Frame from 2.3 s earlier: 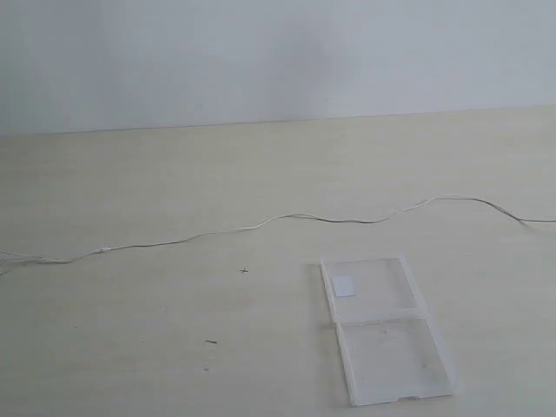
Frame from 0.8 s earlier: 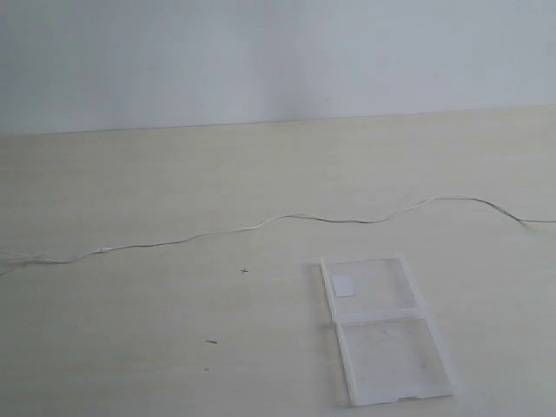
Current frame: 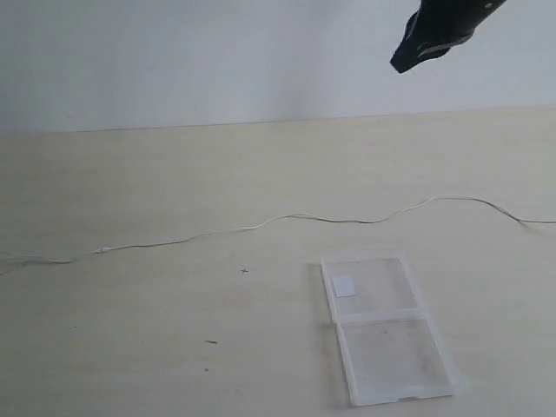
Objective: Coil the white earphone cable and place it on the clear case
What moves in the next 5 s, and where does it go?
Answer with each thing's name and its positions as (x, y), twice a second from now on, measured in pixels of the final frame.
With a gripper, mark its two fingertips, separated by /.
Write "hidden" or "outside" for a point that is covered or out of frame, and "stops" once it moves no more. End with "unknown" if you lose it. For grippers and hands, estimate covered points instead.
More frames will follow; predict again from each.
white earphone cable: (268, 223) (268, 223) (268, 223) (268, 223) (268, 223) (268, 223) (268, 224) (268, 225) (268, 225) (265, 218) (249, 183)
robot's right gripper: (392, 67)/(392, 67) (308, 173)/(308, 173) (298, 206)/(299, 194) (302, 219)/(306, 200) (304, 226)/(308, 208) (304, 231)/(308, 215) (305, 229)/(307, 222) (302, 223)/(303, 219) (304, 225)/(305, 221) (308, 223)/(308, 222) (287, 154)/(287, 154)

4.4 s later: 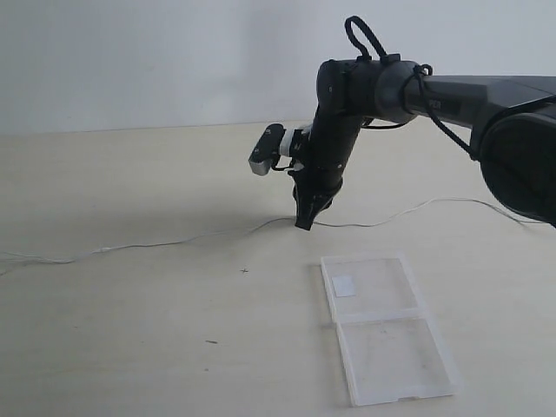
white earphone cable: (268, 225) (252, 190) (237, 156) (233, 135) (246, 135) (259, 135) (288, 141) (327, 152) (337, 164) (252, 169) (304, 159)
robot's left gripper: outside outside outside outside outside outside outside outside outside (39, 115)/(40, 116) (185, 109)/(215, 139)
robot's right gripper: (308, 224)/(308, 224) (297, 173)/(297, 172) (265, 64)/(265, 63) outside outside outside outside outside outside outside outside

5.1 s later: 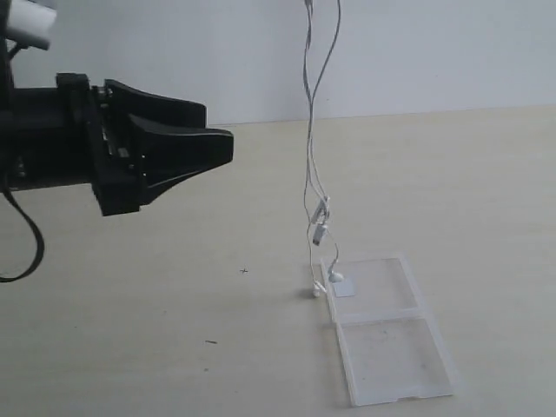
white earphone cable: (318, 158) (272, 165) (302, 165) (271, 149) (215, 126) (175, 121) (156, 131) (132, 128) (129, 129) (122, 128) (124, 131)
robot's left gripper: (204, 117)/(236, 145) (238, 111)/(273, 138) (283, 108)/(317, 129) (299, 116)/(300, 116) (213, 54)/(214, 54) outside outside outside outside outside outside
robot's right gripper: outside outside outside outside outside (456, 67)/(457, 67) (261, 170)/(263, 169) (230, 194)/(261, 183) (181, 159)/(216, 135) (138, 107)/(183, 80) (68, 122)/(131, 79)

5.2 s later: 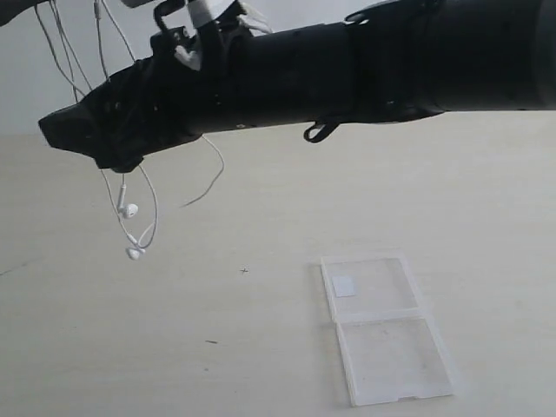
white earphone cable: (126, 132) (120, 128) (112, 126) (102, 127) (92, 128) (90, 130) (95, 133) (97, 132) (105, 134) (184, 106) (246, 100)
robot's left gripper: outside outside outside outside outside outside outside outside outside (37, 42)/(38, 42) (121, 92)/(122, 92)
robot's right gripper: (36, 134)/(104, 92) (15, 120)/(75, 100) (52, 113)/(86, 107) (63, 110)/(80, 107) (43, 114)/(67, 110) (8, 143)/(64, 126) (12, 141)/(71, 123) (7, 119)/(69, 107) (38, 115)/(44, 113) (127, 84)/(133, 81) (192, 40)/(197, 35)

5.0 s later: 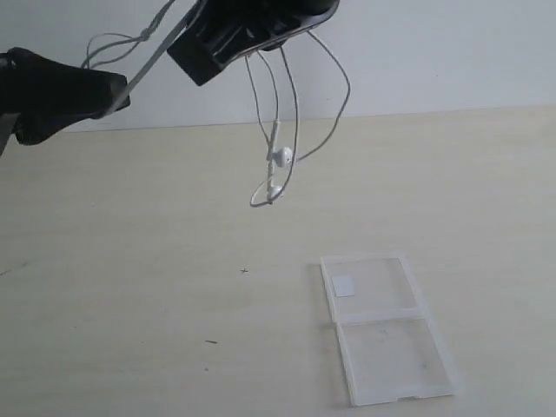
white earphone cable: (250, 100) (260, 125) (341, 166) (410, 244) (398, 300) (399, 330) (403, 346) (404, 339) (401, 333) (398, 327) (398, 327)
robot's left gripper: (125, 96)/(125, 96) (115, 125)/(149, 127) (125, 137)/(150, 142) (93, 200)/(93, 200) (90, 229)/(90, 229) stops
robot's right gripper: (194, 40)/(199, 35) (204, 63)/(208, 59) (282, 135)/(285, 131) (376, 202)/(379, 201) (377, 261)/(380, 261) (382, 308)/(385, 307) (381, 335)/(397, 330) (363, 324)/(405, 311) (395, 313)/(438, 294) (407, 245)/(447, 224) (525, 97)/(526, 96)

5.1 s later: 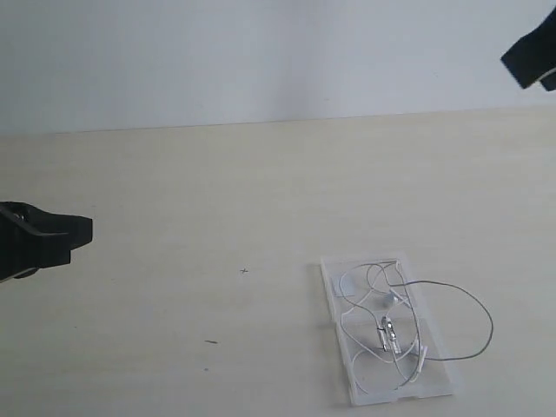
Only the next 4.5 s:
robot's left gripper: (89, 229)/(90, 229) (89, 229)/(90, 229) (89, 229)/(90, 229) (89, 229)/(90, 229) (89, 229)/(90, 229) (89, 229)/(90, 229) (89, 229)/(90, 229) (89, 229)/(90, 229) (89, 229)/(90, 229) outside
robot's right gripper: (549, 77)/(550, 76) outside outside outside outside outside outside stops

